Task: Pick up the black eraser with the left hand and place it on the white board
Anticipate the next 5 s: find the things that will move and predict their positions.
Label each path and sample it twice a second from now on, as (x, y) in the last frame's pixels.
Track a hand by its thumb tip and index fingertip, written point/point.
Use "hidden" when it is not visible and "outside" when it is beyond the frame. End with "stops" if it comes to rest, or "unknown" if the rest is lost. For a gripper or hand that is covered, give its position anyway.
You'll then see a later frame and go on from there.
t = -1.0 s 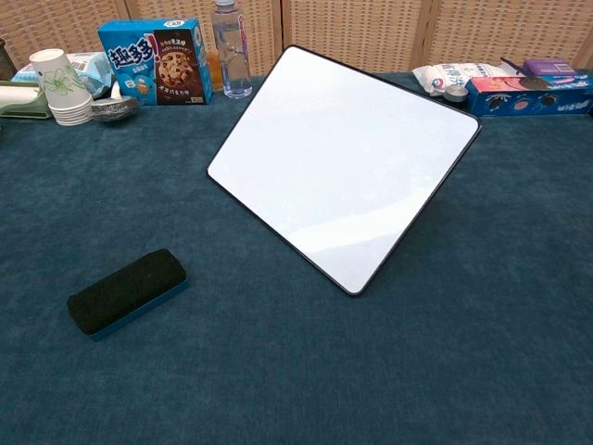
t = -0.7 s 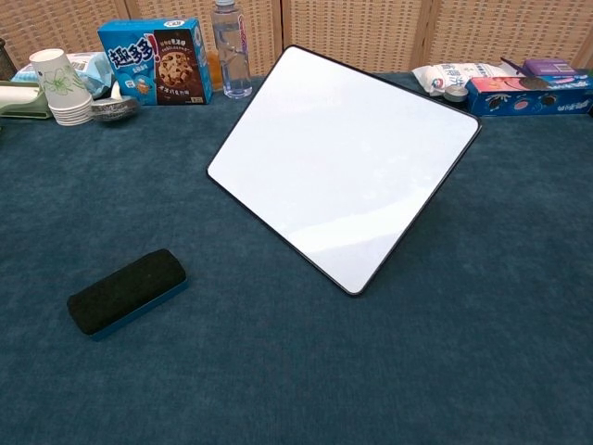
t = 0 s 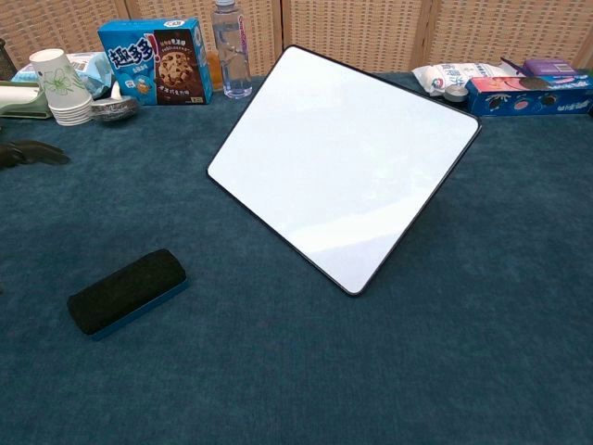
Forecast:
black eraser with blue base: (128, 294) (128, 294) (129, 275) (123, 248) (121, 243) (121, 238) (170, 162) (272, 101) (314, 119) (320, 135) (320, 136)
left robot hand: (1, 290)/(69, 160) (120, 327)/(175, 204) (126, 297)/(161, 187) (111, 264)/(137, 163) (122, 270)/(141, 203) (130, 265)/(135, 216) (176, 194)/(180, 138) (273, 133)/(284, 75) (311, 146)/(326, 98) (314, 159)/(336, 97) (308, 152)/(348, 35)

